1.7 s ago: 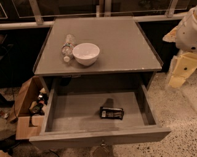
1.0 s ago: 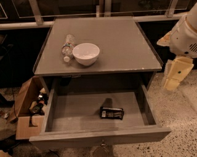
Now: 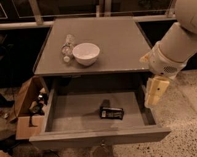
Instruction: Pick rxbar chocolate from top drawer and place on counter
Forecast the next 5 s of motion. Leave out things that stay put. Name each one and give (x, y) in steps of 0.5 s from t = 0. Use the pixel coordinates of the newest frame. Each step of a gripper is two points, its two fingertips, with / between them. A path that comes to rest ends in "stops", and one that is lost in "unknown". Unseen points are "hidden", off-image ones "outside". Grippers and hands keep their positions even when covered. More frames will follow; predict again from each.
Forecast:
robot gripper with yellow fingers: (148, 106)/(140, 60) (138, 110)/(131, 68) (132, 113)/(126, 73) (128, 115)/(124, 77) (125, 118)/(124, 82) (123, 120)/(123, 85) (121, 121)/(121, 89) (119, 121)/(119, 91) (118, 122)/(119, 94) (116, 123)/(117, 96) (115, 123)/(117, 98)

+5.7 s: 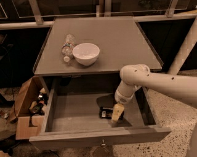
black rxbar chocolate bar: (111, 113) (111, 112) (111, 111) (111, 108) (111, 103) (112, 106) (114, 107) (116, 105) (118, 101) (122, 97) (126, 93)
robot gripper with yellow fingers: (114, 123)/(115, 100) (114, 120)/(115, 103) (114, 117)/(115, 106) (114, 114)/(115, 104) (115, 109)/(115, 101) (116, 111)/(117, 103) (118, 111)/(119, 103) (120, 110)/(122, 101) (122, 106)/(123, 98) (125, 103)/(126, 94) (129, 99)/(130, 90)

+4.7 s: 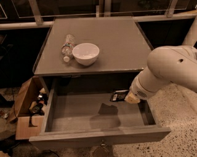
black rxbar chocolate bar: (124, 95) (127, 92) (129, 86) (130, 79) (130, 72) (130, 64) (130, 56) (130, 57) (130, 58) stops
robot gripper with yellow fingers: (127, 102)/(129, 92) (129, 98)/(131, 89) (131, 92)/(133, 83) (131, 84)/(133, 76) (132, 77)/(134, 69) (131, 67)/(133, 60) (131, 59)/(133, 53) (131, 60)/(134, 53) (131, 63)/(134, 55) (131, 63)/(134, 55) (130, 64)/(135, 54)

